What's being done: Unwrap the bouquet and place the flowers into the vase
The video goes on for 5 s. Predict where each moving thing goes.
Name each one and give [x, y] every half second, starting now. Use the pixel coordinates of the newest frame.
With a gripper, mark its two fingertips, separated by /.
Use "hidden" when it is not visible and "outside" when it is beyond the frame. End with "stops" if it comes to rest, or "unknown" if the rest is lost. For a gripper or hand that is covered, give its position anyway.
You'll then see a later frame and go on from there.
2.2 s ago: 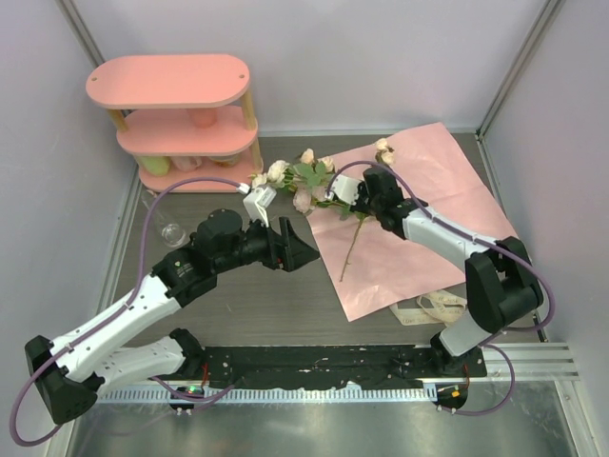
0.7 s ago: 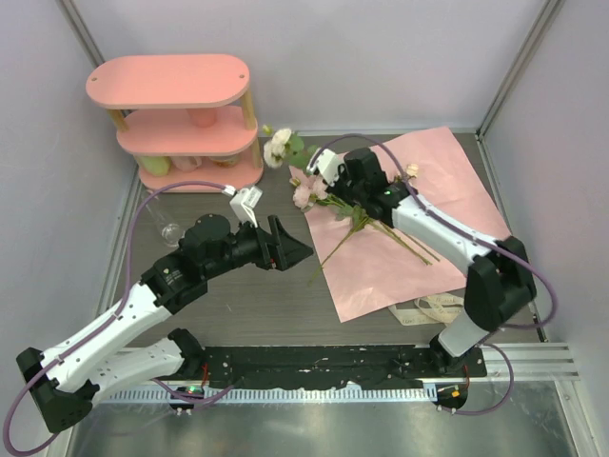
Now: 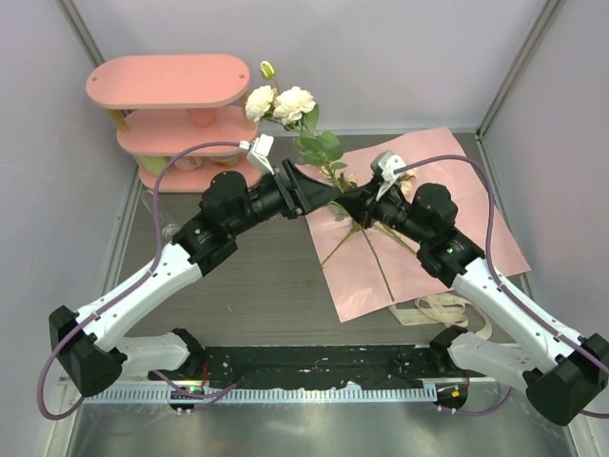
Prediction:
white rose stem: [314, 149] [312, 151] [310, 152] [115, 78] [80, 43] [62, 30] [58, 38] [56, 39] [55, 38] [75, 64] [75, 91]
robot's left gripper: [326, 193]/[339, 189] [330, 185]/[342, 181] [339, 184]/[340, 184] [184, 119]/[187, 118] [107, 72]/[112, 71] [94, 73]/[98, 71] [86, 81]/[90, 80] [82, 77]/[86, 75] [82, 76]/[86, 74] [101, 101]/[104, 99] [104, 132]/[107, 130]
robot's right gripper: [336, 195]/[337, 194] [333, 201]/[334, 199] [326, 215]/[341, 194] [370, 193]/[400, 177] [354, 203]/[382, 189] [352, 204]/[381, 189] [349, 206]/[378, 191] [347, 206]/[376, 191] stops

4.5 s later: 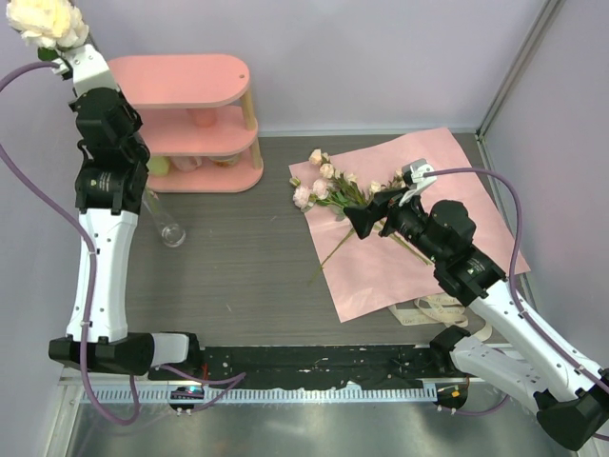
white rose stem: [76, 67] [75, 94] [77, 113] [78, 122] [71, 135] [67, 127] stops
cream rose spray: [375, 208] [375, 208] [375, 208] [375, 208] [375, 208] [375, 208] [375, 208] [375, 208] [378, 191] [359, 173] [336, 170]
robot's left gripper: [101, 104]/[105, 102] [103, 135]/[106, 134] [105, 150]/[108, 148] [108, 155]/[112, 152] [100, 170]/[128, 151] [126, 177]/[161, 156] [264, 228]/[287, 230] [279, 240]/[301, 245] [278, 240]/[301, 245] [303, 221]/[324, 223] [335, 211]/[353, 215]
robot's right gripper: [346, 208]/[374, 194] [346, 210]/[374, 196] [345, 210]/[373, 196] [345, 211]/[373, 197] [344, 209]/[372, 198] [349, 202]/[379, 204] [365, 210]/[380, 218] [351, 228]/[362, 235] [358, 227]/[358, 227] [352, 201]/[352, 201] [332, 233]/[332, 233]

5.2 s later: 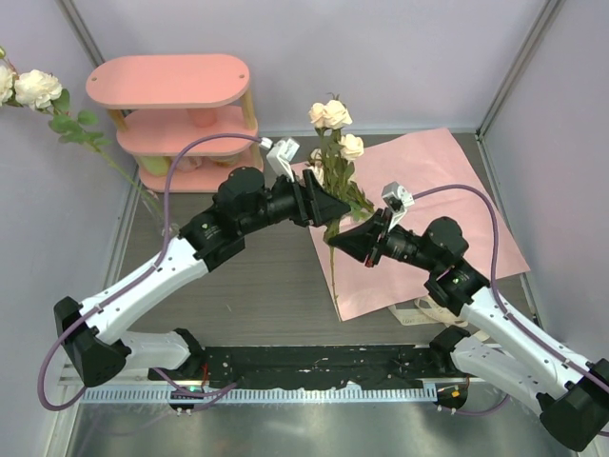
cream rose spray: [334, 175] [325, 170] [143, 102] [100, 77] [97, 67] [95, 71] [109, 92] [121, 114] [126, 124] [132, 138] [131, 141]
robot's left gripper: [335, 203]/[350, 206] [333, 187]/[336, 188] [170, 123]/[177, 122] [104, 81]/[111, 79] [92, 85]/[99, 84] [97, 96]/[103, 94] [111, 116]/[116, 115] [123, 137]/[128, 136] [129, 148]/[134, 146] [132, 158]/[142, 155] [116, 171]/[156, 157]
robot's right gripper: [330, 239]/[330, 239] [324, 246]/[334, 227] [342, 224]/[367, 212] [341, 227]/[367, 216] stops

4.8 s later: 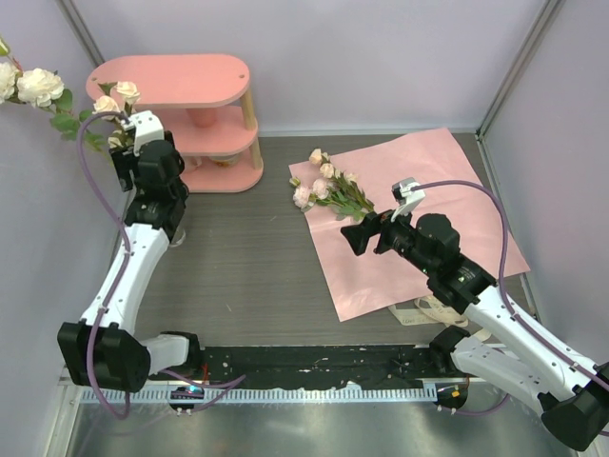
pink peony stem: [343, 208] [343, 208] [343, 208] [343, 208] [343, 208] [343, 208] [339, 208] [327, 182] [310, 162] [299, 181] [290, 189]
robot's left gripper: [121, 167]/[154, 156] [120, 182]/[161, 163] [252, 226]/[271, 220] [274, 239]/[292, 242] [267, 243]/[288, 249] [266, 243]/[287, 248] [265, 242]/[287, 248] [272, 238]/[290, 241] [297, 220]/[309, 221] [304, 209]/[316, 208] [312, 205]/[314, 205]
robot's right gripper: [343, 229]/[370, 217] [340, 229]/[368, 219] [367, 210]/[387, 208] [366, 222]/[375, 217] [360, 226]/[369, 219] [355, 217]/[364, 209] [354, 218]/[357, 215] [338, 194]/[340, 192] [323, 196]/[325, 194] [314, 215]/[316, 213] [314, 220]/[316, 217]

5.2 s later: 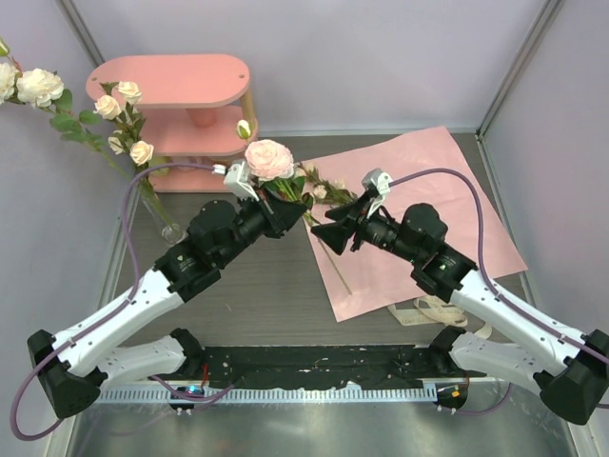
white rose stem: [67, 123] [67, 123] [67, 123] [67, 123] [67, 123] [73, 119] [82, 115] [90, 110] [101, 105] [113, 101] [114, 100]
cream rose spray: [131, 141] [131, 141] [131, 141] [131, 141] [133, 141] [134, 142] [136, 143] [138, 144] [139, 146] stops
pink peony stem: [286, 188] [172, 134] [120, 97] [95, 96] [91, 106] [99, 118] [109, 131] [119, 144] [123, 152] [125, 158] [128, 162]
robot's left gripper: [302, 204]/[303, 204] [191, 158]/[193, 157] [116, 117]/[118, 117] [91, 116]/[93, 115] [91, 126]/[93, 125] [102, 142]/[104, 141] [110, 158]/[111, 157] [122, 170]/[123, 169] [128, 181]/[130, 180] [126, 188]/[134, 182] [114, 198]/[138, 178]
robot's right gripper: [313, 227]/[326, 212] [341, 217]/[366, 201] [339, 221]/[364, 206] [339, 221]/[364, 206] [339, 222]/[364, 206] [338, 222]/[363, 207] [337, 222]/[362, 207] [336, 223]/[361, 208] stops

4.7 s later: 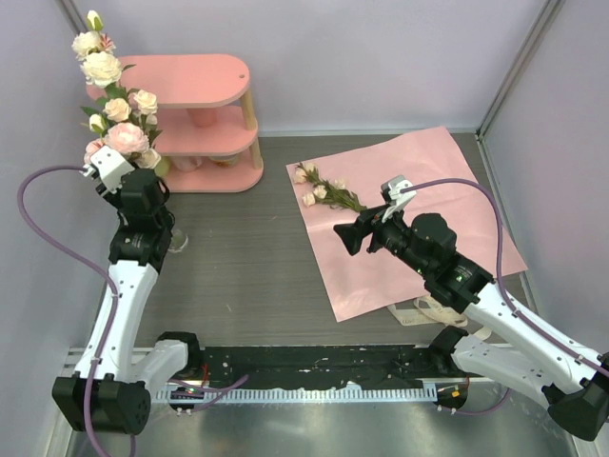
cream rose spray: [345, 201] [345, 201] [345, 201] [345, 201] [344, 198] [344, 197] [344, 197] [343, 195] [345, 180] [338, 129] [331, 145]
robot's left gripper: [121, 192]/[135, 180] [112, 209]/[143, 182] [201, 195]/[225, 190] [285, 249]/[302, 258] [292, 253]/[310, 262] [291, 252]/[309, 263] [294, 256]/[313, 265] [301, 257]/[320, 268] [304, 256]/[324, 266] [305, 236]/[322, 241] [321, 204]/[340, 206]
robot's right gripper: [335, 226]/[360, 212] [331, 227]/[356, 213] [342, 211]/[364, 202] [375, 220]/[390, 215] [376, 231]/[387, 227] [374, 225]/[384, 221] [379, 221]/[384, 220] [372, 221]/[379, 218] [366, 209]/[366, 209] [361, 195]/[361, 195] [343, 218]/[343, 218]

